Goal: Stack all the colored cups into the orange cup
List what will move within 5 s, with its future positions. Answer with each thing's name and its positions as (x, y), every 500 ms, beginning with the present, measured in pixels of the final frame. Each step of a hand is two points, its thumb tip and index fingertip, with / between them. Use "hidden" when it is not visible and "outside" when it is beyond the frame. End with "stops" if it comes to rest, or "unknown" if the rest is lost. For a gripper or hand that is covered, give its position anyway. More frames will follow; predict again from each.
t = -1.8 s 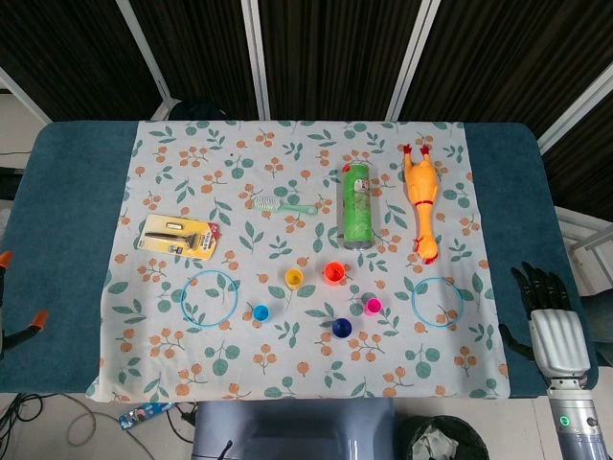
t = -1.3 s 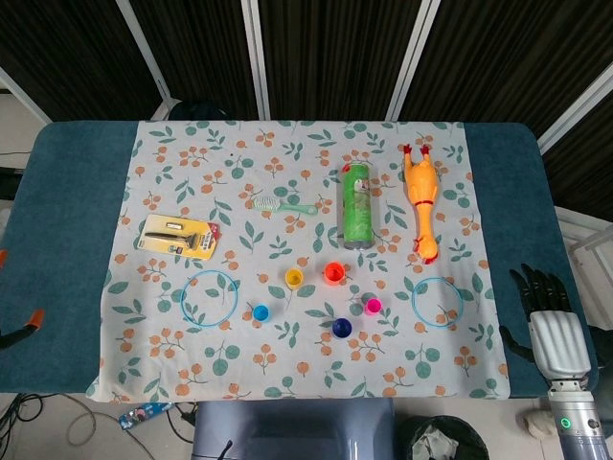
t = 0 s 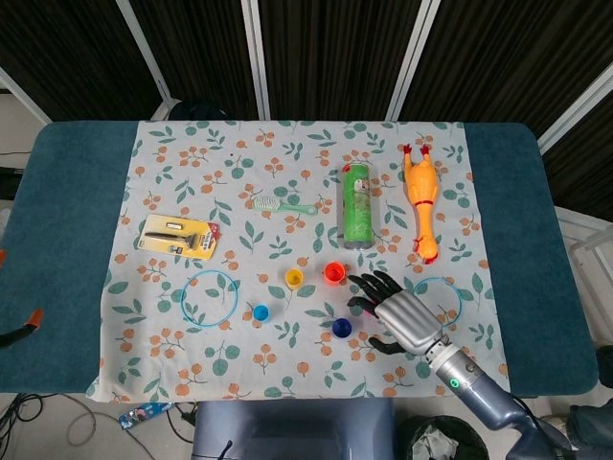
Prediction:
dark blue cup: (342, 328) (342, 328) (342, 328) (342, 328) (342, 328) (343, 331) (340, 323) (337, 294) (337, 274) stops
right robot hand: (370, 339)/(348, 305) (351, 345)/(330, 312) (346, 344)/(326, 312) (348, 340)/(331, 314) (351, 340)/(336, 317) (348, 341)/(336, 321) (345, 332)/(334, 313) (343, 304)/(332, 284) (342, 284)/(332, 263) (341, 284)/(330, 263) (354, 276)/(335, 228)

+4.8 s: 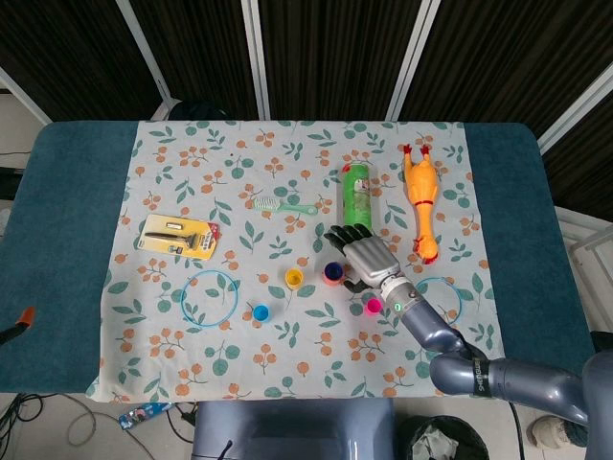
yellow cup: (294, 279) (294, 279) (294, 279) (294, 279) (294, 279) (294, 279) (294, 279) (294, 279) (295, 279) (305, 270) (333, 265)
left robot hand: (32, 308)/(0, 249) (36, 309)/(0, 249) (56, 313)/(26, 252) (135, 295)/(139, 241) (232, 289)/(252, 248) (275, 294)/(296, 259) (284, 293)/(305, 263) (287, 288)/(303, 265) (291, 287)/(303, 268) (300, 280)/(311, 261) (328, 275)/(338, 253)
right robot hand: (344, 282)/(325, 236) (369, 268)/(351, 217) (470, 288)/(469, 230) (490, 331)/(497, 276) (489, 331)/(496, 276) (490, 331)/(500, 275) (491, 330)/(502, 274) (493, 329)/(504, 273) (493, 328)/(505, 273) (495, 327)/(509, 272) (498, 326)/(512, 271)

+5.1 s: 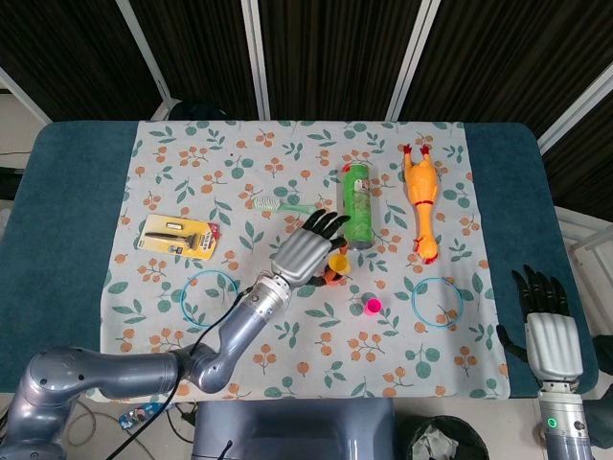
left robot hand: (333, 274)/(344, 252) (330, 277)/(341, 256) (320, 285)/(342, 241) (313, 272)/(333, 225) (263, 272)/(280, 228) (209, 310)/(232, 266) (240, 324)/(259, 293) (260, 325)/(275, 304) (263, 324)/(277, 304) (259, 324)/(273, 305) (257, 322)/(270, 304)

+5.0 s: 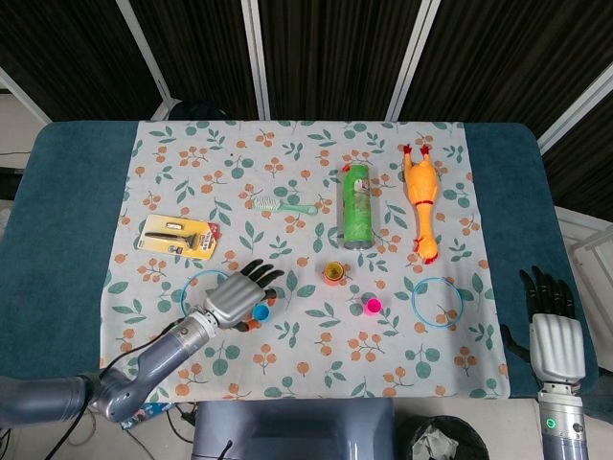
light blue cup: (261, 312) (263, 307) (283, 287) (323, 262) (337, 262) (330, 261) (329, 265) (333, 271) stops
left robot hand: (257, 322)/(270, 304) (261, 317)/(273, 300) (281, 297)/(291, 279) (320, 272)/(329, 252) (335, 273)/(343, 253) (328, 272)/(336, 253) (327, 274)/(335, 256) (321, 271)/(338, 234) (265, 255)/(280, 197) (150, 266)/(150, 202) (106, 297)/(97, 236)
right robot hand: (502, 325)/(521, 270) (502, 325)/(522, 271) (503, 325)/(523, 272) (504, 325)/(524, 272) (507, 324)/(526, 270) (507, 324)/(526, 270) (507, 324)/(527, 270) (506, 324)/(527, 271) (501, 325)/(520, 272) (470, 325)/(477, 271) (415, 328)/(406, 278)

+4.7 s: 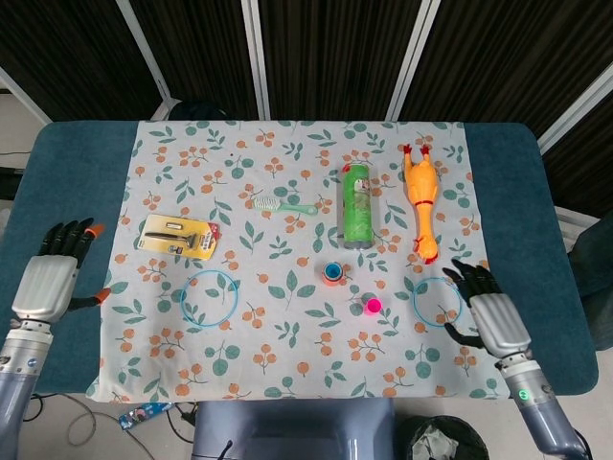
pink cup: (373, 306) (373, 306) (373, 306) (373, 306) (373, 306) (373, 306) (373, 306) (374, 306) (376, 305) (367, 286) (350, 271)
left robot hand: (110, 289)/(103, 226) (103, 302)/(93, 243) (99, 308)/(88, 254) (101, 310)/(92, 258) (104, 310)/(95, 260) (103, 310)/(95, 260) (102, 310)/(94, 260) (103, 310)/(95, 261) (104, 311)/(96, 262) (100, 309)/(91, 260) (96, 305)/(84, 256)
right robot hand: (446, 324)/(443, 269) (394, 331)/(382, 284) (374, 326)/(361, 291) (378, 319)/(369, 294) (378, 317)/(372, 296) (374, 315)/(368, 297) (371, 314)/(367, 298) (372, 314)/(369, 299) (373, 313)/(371, 298) (365, 294)/(362, 279) (347, 280)/(345, 264)

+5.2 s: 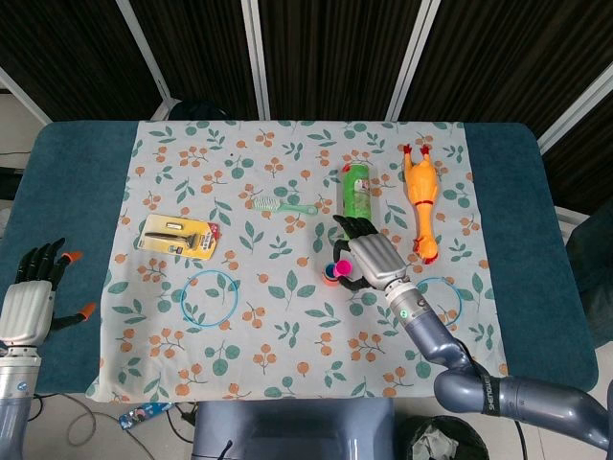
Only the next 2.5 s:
left robot hand: (95, 303)/(81, 254) (94, 303)/(80, 254) (93, 304)/(79, 252) (92, 306)/(75, 251) (89, 307)/(69, 251) (86, 310)/(67, 252)
right robot hand: (339, 278)/(336, 262) (334, 277)/(332, 262) (338, 276)/(331, 247) (374, 274)/(363, 220) (448, 293)/(446, 237) (491, 326)/(496, 272)

